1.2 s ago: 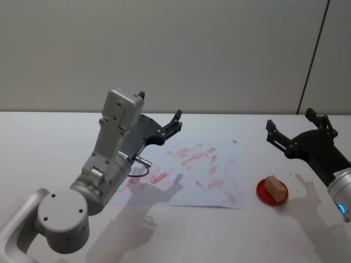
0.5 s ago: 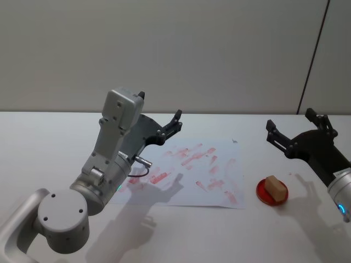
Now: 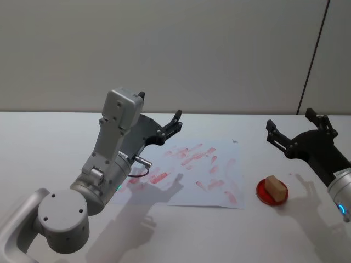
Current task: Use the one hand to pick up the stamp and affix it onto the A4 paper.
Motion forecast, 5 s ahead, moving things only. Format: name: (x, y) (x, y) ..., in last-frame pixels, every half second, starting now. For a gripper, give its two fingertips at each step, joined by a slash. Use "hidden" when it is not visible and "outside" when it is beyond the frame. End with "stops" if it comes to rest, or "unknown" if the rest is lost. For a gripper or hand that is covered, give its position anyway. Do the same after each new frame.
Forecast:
wooden stamp: (276, 188) (276, 188) (276, 188) (276, 188) (276, 188) (276, 188) (275, 188) (272, 186) (265, 179) (242, 175) (219, 172)
robot's right gripper: (268, 126)/(305, 115) (269, 127)/(306, 116) (287, 152)/(323, 141) (280, 177)/(315, 165) (264, 193)/(296, 180) (255, 195)/(287, 183) (256, 193)/(277, 185) (262, 191)/(269, 188) (257, 174)/(265, 171) (227, 154)/(234, 150) (211, 173)/(217, 170)

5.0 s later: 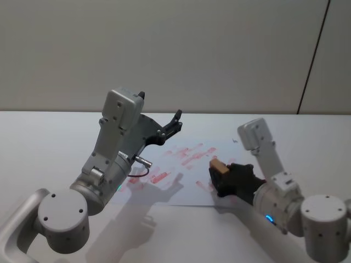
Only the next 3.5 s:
wooden stamp: (219, 172) (207, 179) (205, 171) (226, 142) (252, 151) (268, 168) (273, 179) (273, 186)
white paper with red marks: (180, 172) (176, 171) (169, 170) stops
robot's right gripper: (211, 173)/(217, 170) (197, 184)/(204, 180) (194, 175)/(201, 171) (217, 139)/(224, 136) (244, 154)/(251, 151) (261, 170)/(268, 167) (266, 181)/(273, 178) (262, 187)/(279, 180)

